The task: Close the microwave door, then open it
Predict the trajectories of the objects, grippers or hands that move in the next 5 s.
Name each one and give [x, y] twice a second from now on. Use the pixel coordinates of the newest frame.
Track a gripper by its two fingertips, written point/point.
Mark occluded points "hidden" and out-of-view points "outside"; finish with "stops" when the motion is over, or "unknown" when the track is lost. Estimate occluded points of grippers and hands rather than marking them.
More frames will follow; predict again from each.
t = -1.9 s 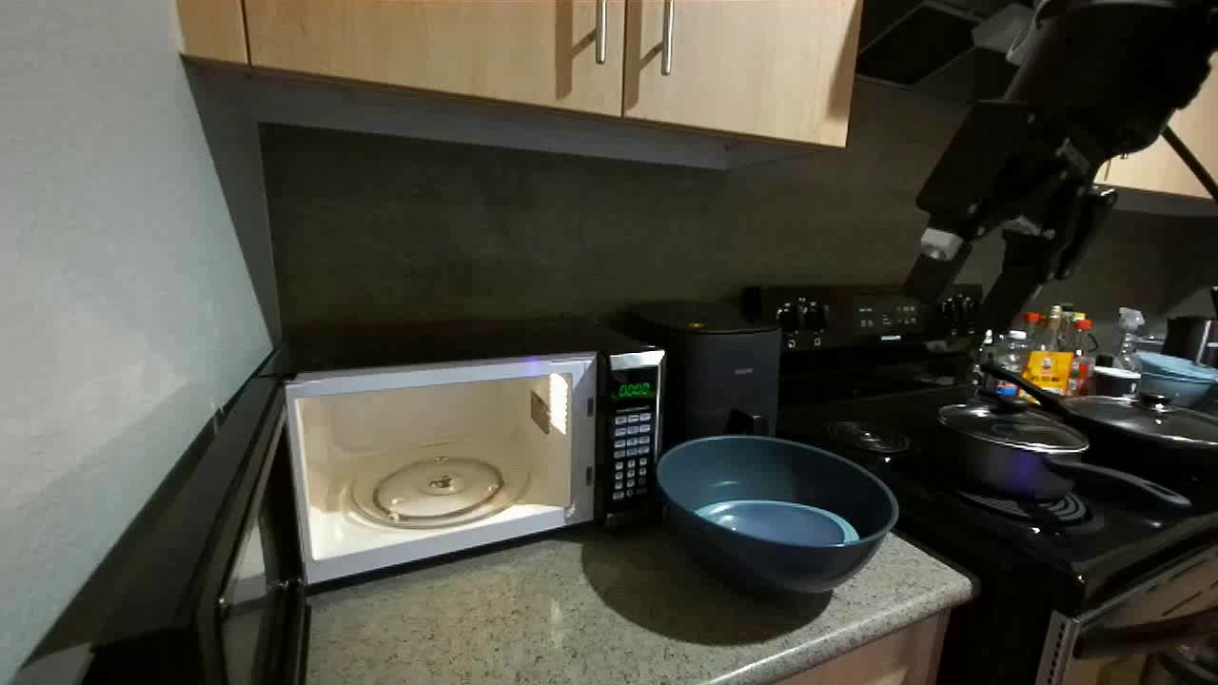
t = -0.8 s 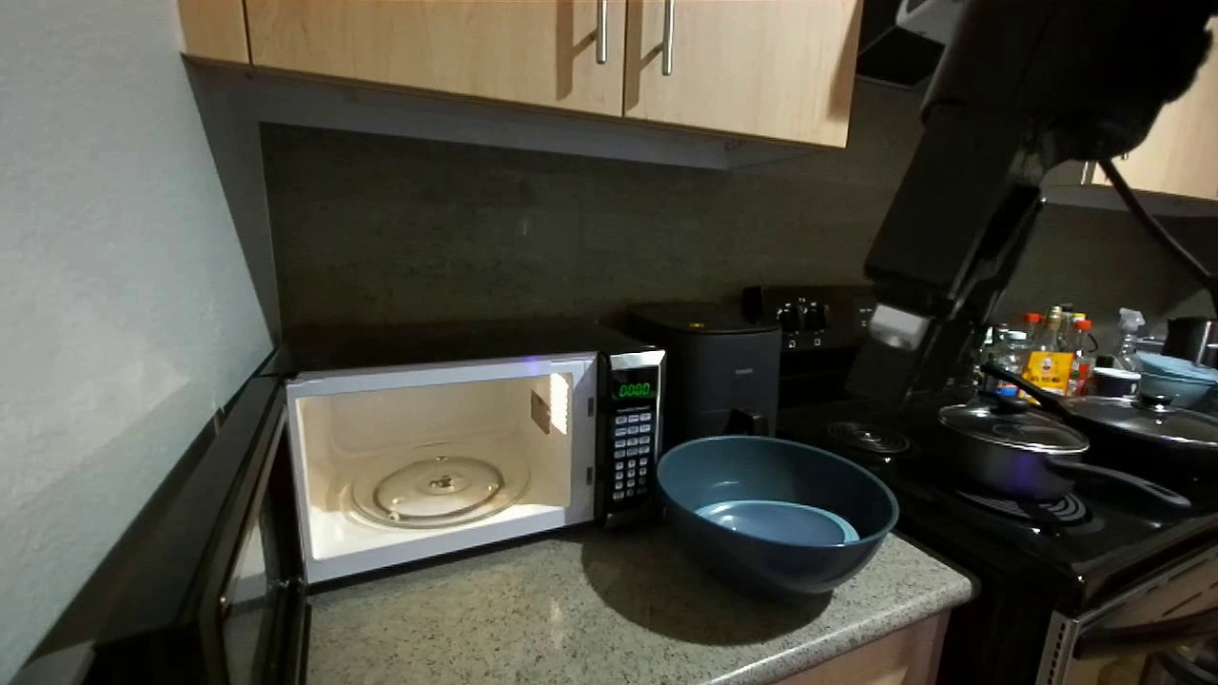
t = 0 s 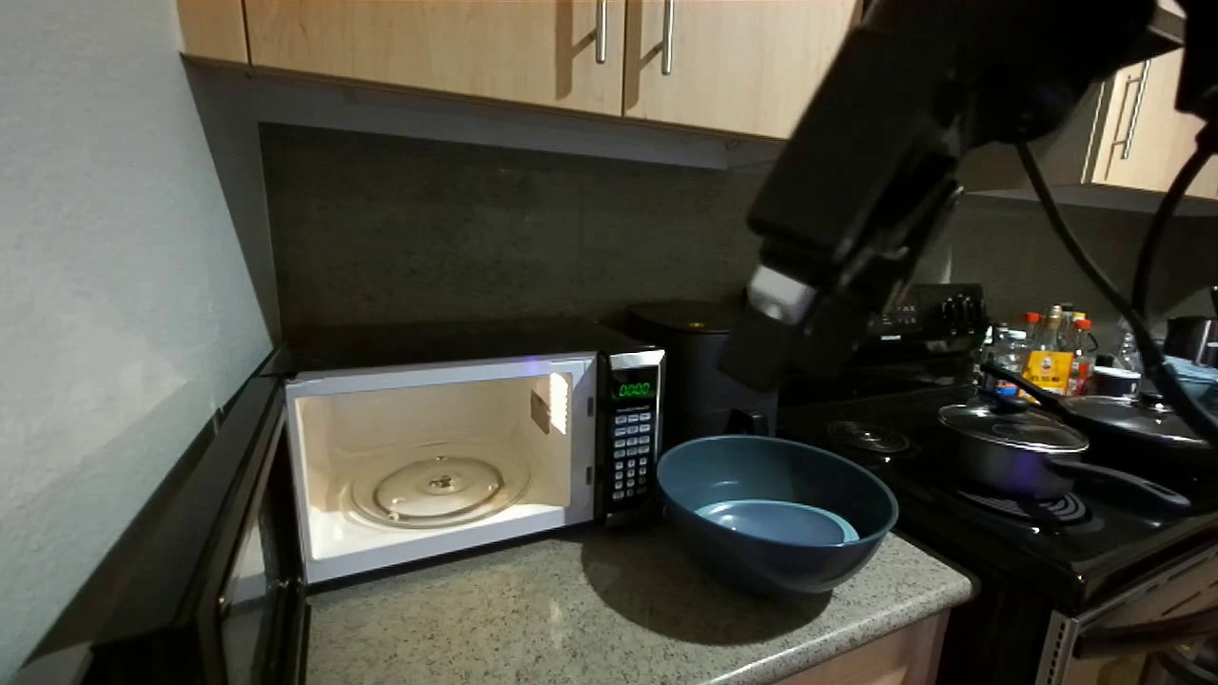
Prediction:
black and silver microwave door: [244, 567] [244, 567] [244, 567] [244, 567] [244, 567] [244, 567] [244, 567] [244, 567] [244, 567] [253, 573] [312, 578]
black robot gripper: [742, 377]/[820, 373] [416, 421]/[587, 417] [357, 511]/[540, 484] [381, 513]/[543, 489] [336, 536]/[499, 508] [244, 528]/[445, 510] [241, 525]/[437, 518] [175, 541]/[392, 536] [109, 558]/[346, 554] [134, 588]/[354, 576] [316, 451]/[462, 459]

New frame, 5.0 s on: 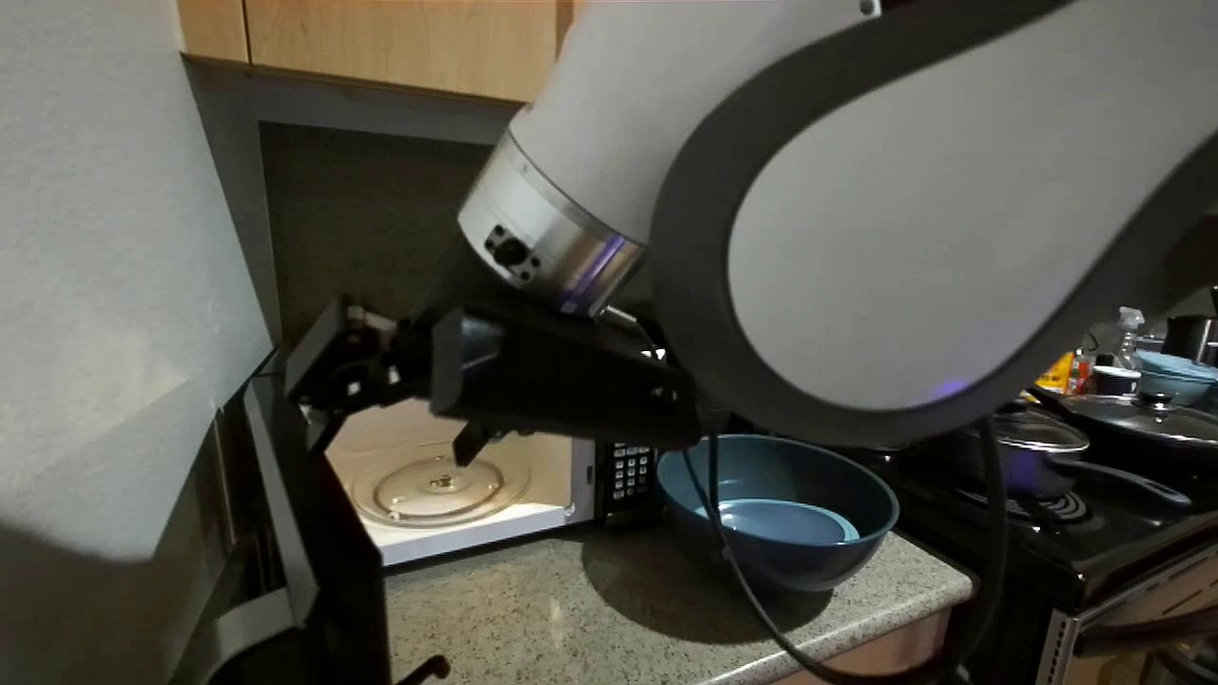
black and silver microwave door: [312, 578] [350, 572] [351, 572] [346, 574] [341, 575] [375, 559] [440, 518] [445, 487] [440, 478] stops
black robot gripper: [316, 451]/[462, 459] [356, 378]/[497, 395] [352, 381]/[495, 399] [211, 408]/[391, 439] [74, 488]/[301, 510] [146, 480]/[346, 491] [383, 371]/[500, 379] [378, 382]/[497, 387] [451, 403]/[556, 405] [517, 392]/[614, 392] [548, 387]/[641, 391]

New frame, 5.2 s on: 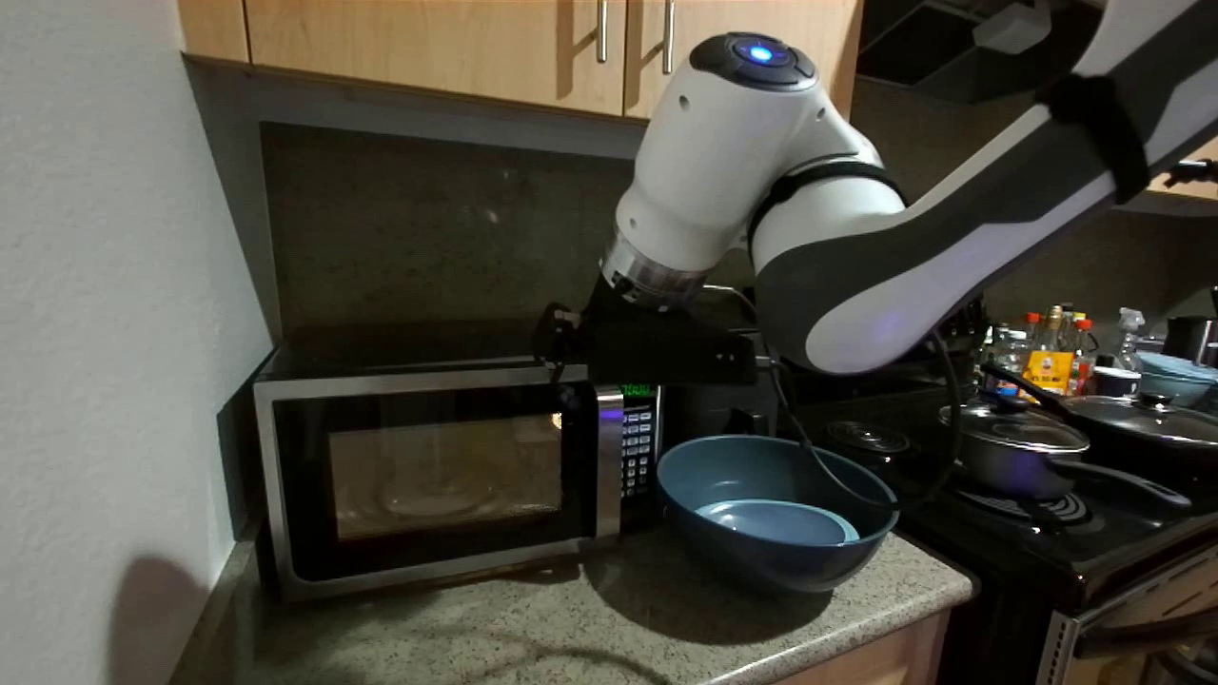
black robot gripper: [554, 386]/[645, 392] [561, 388]/[650, 400] [551, 366]/[638, 380] [529, 354]/[620, 369] [509, 366]/[609, 382] [513, 404]/[616, 416] [524, 439]/[628, 438] [524, 448]/[622, 438] [510, 436]/[605, 424] [493, 419]/[585, 408] [480, 408]/[569, 397]

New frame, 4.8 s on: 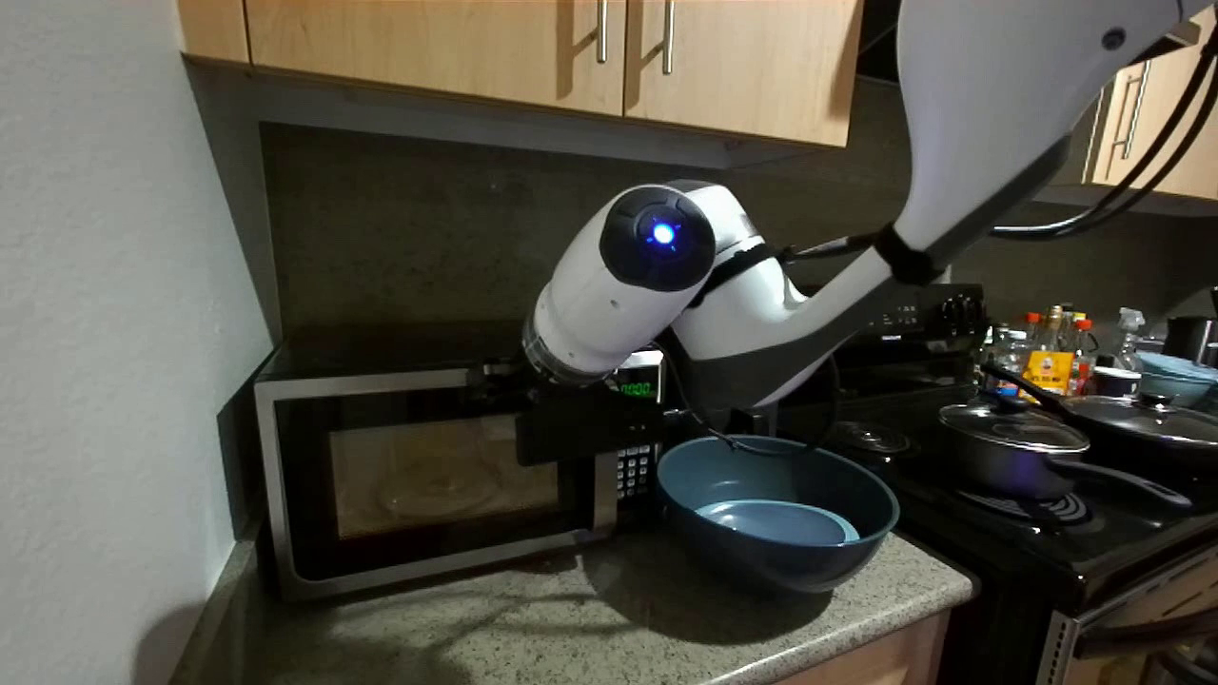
black robot gripper: [483, 409]/[573, 398] [476, 407]/[565, 396] [471, 406]/[559, 397] [471, 411]/[560, 403] [487, 422]/[580, 412] [516, 434]/[615, 419] [554, 436]/[657, 416] [565, 448]/[663, 430] [560, 458]/[648, 446] [553, 452]/[631, 446] [568, 440]/[618, 436]

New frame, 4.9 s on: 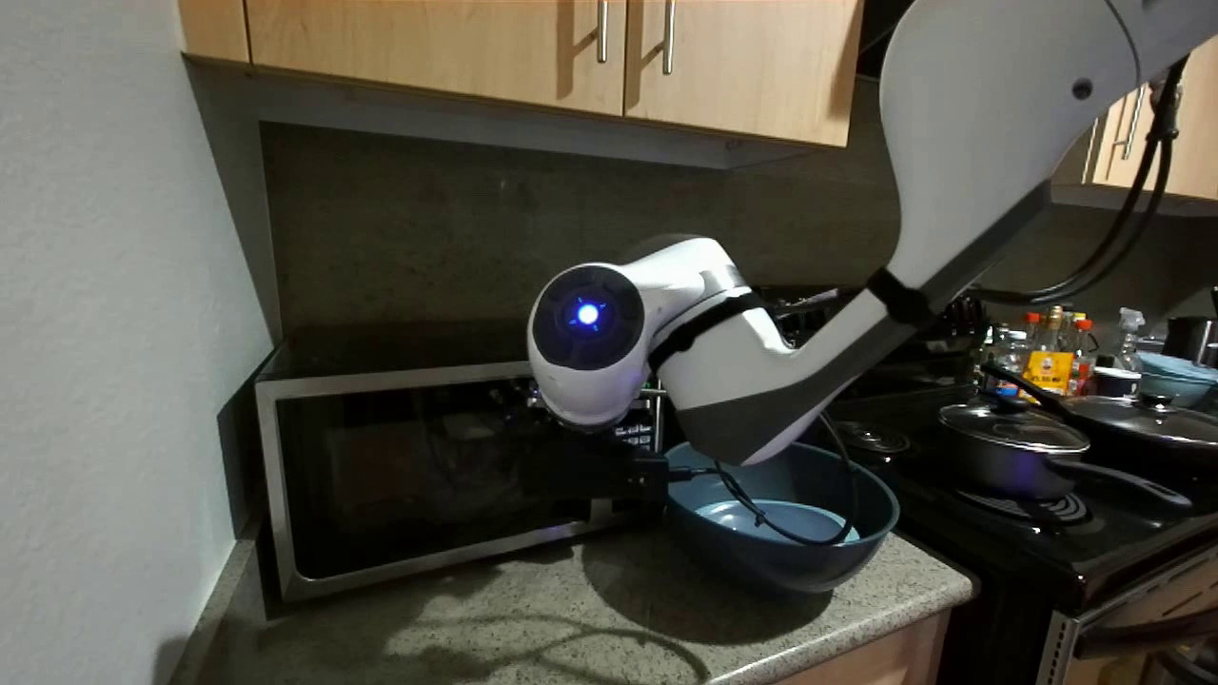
black robot gripper: [563, 440]/[622, 436] [581, 440]/[608, 438] [586, 442]/[610, 441] [590, 444]/[614, 444] [599, 462]/[623, 462] [603, 472]/[629, 475] [588, 467]/[639, 474] [565, 458]/[654, 468] [560, 412]/[654, 430] [565, 348]/[648, 376] [569, 284]/[641, 322]

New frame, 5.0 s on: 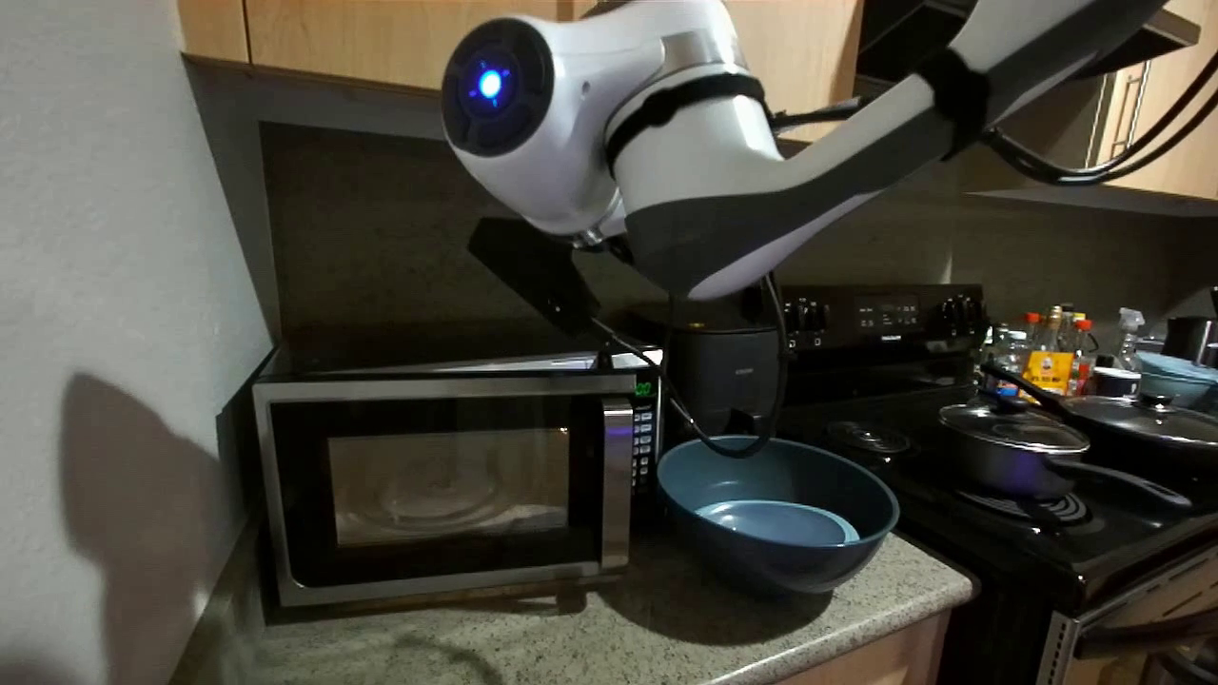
black and silver microwave door: [445, 489] [445, 489] [445, 489] [445, 489] [445, 489] [445, 489] [447, 495] [444, 511] [424, 533] [354, 562] [269, 573]
black robot gripper: [569, 284]/[641, 322] [598, 248]/[664, 291] [626, 212]/[686, 260] [650, 208]/[703, 257] [635, 255]/[688, 302] [600, 310]/[655, 353] [562, 347]/[624, 386] [523, 372]/[592, 405] [504, 402]/[580, 433] [485, 442]/[571, 474] [477, 464]/[567, 497]

